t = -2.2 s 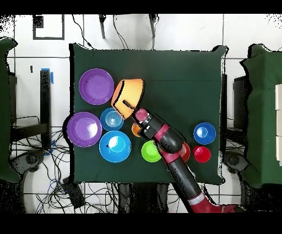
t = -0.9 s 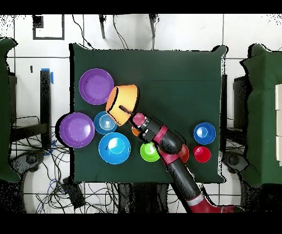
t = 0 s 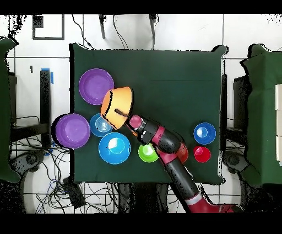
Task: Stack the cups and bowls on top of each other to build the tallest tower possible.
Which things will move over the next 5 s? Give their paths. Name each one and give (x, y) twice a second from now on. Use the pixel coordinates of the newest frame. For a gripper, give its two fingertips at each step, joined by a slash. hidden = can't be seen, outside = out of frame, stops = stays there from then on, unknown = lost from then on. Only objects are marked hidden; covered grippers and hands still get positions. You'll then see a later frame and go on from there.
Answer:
large orange bowl: (117, 106) (110, 111) (106, 112) (107, 111) (108, 111) (108, 110) (109, 109) (112, 108) (114, 109) (113, 108) (114, 105)
shallow purple bowl: (97, 87) (96, 86) (93, 85) (92, 83) stops
deep purple bowl: (73, 131) (67, 131) hidden hidden hidden hidden hidden hidden hidden hidden hidden
translucent light blue cup: (101, 125) (94, 129) (90, 130) stops
lime green cup: (149, 151) (147, 153) (145, 155) (143, 157) (139, 158) stops
translucent red cup: (177, 153) (175, 151) (173, 148) (175, 144) (177, 143) (182, 141) (185, 140) stops
gripper: (118, 109)/(118, 109) (111, 113)/(111, 113) (107, 113)/(107, 113) (110, 108)/(110, 108) (112, 108)/(112, 108) (111, 106)/(111, 106) (112, 104)/(112, 104) (115, 101)/(115, 101) (117, 102)/(117, 102) (116, 100)/(116, 100) (113, 97)/(113, 97)

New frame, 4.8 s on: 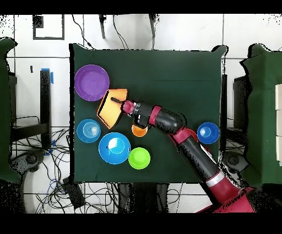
large orange bowl: (113, 107) (115, 103) (118, 96) (119, 91) (119, 91) (119, 90) (120, 91) (115, 90) stops
gripper: (114, 97)/(114, 97) (115, 95)/(115, 95) (116, 92)/(116, 92) (116, 88)/(116, 88) (117, 87)/(117, 87) (118, 86)/(118, 86) (117, 86)/(118, 87) (117, 86)/(120, 88) (118, 86)/(121, 88) (117, 88)/(120, 90) (121, 90)/(124, 92)

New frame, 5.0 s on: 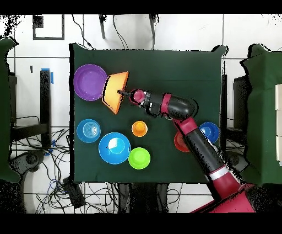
large orange bowl: (115, 91) (119, 90) (123, 91) (127, 91) (128, 91) (137, 94) (139, 94) (140, 94) (141, 94) (146, 93) (149, 89)
gripper: (120, 91)/(123, 92) (126, 88)/(129, 90) (134, 88)/(136, 90) (139, 88)/(142, 90) (141, 89)/(144, 91) (144, 90)/(146, 92) (147, 92)/(149, 94) (149, 91)/(151, 93) (150, 91)/(152, 93) (157, 87)/(160, 89) (160, 80)/(164, 81)

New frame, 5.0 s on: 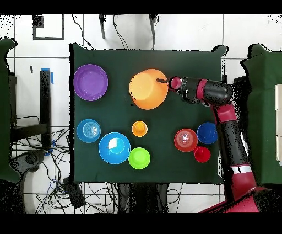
gripper: (160, 80)/(164, 81) (170, 75)/(177, 76) (178, 80)/(185, 79) (177, 81)/(186, 79) (168, 85)/(176, 83) (162, 85)/(172, 83) (165, 84)/(174, 83) (160, 90)/(169, 89) (151, 96)/(160, 95) (144, 98)/(153, 98) (146, 100)/(155, 100)

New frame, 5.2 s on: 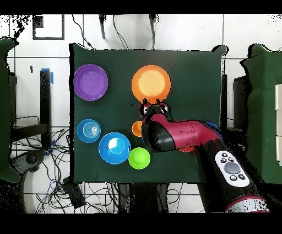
gripper: (148, 98)/(157, 99) (148, 98)/(157, 98) (135, 98)/(144, 98) (137, 100)/(147, 99) (150, 104)/(159, 104) (146, 106)/(155, 106) (135, 106)/(144, 105) (129, 105)/(138, 104) (134, 104)/(144, 103) (135, 100)/(145, 99) (123, 97)/(133, 96)

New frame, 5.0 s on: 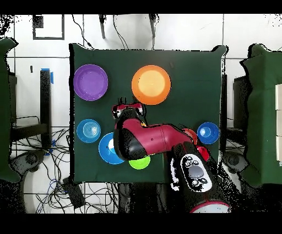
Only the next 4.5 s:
gripper: (123, 97)/(133, 96) (122, 94)/(132, 94) (125, 90)/(134, 90) (127, 97)/(137, 97) (127, 103)/(136, 103) (126, 114)/(136, 114) (129, 120)/(138, 120) stops

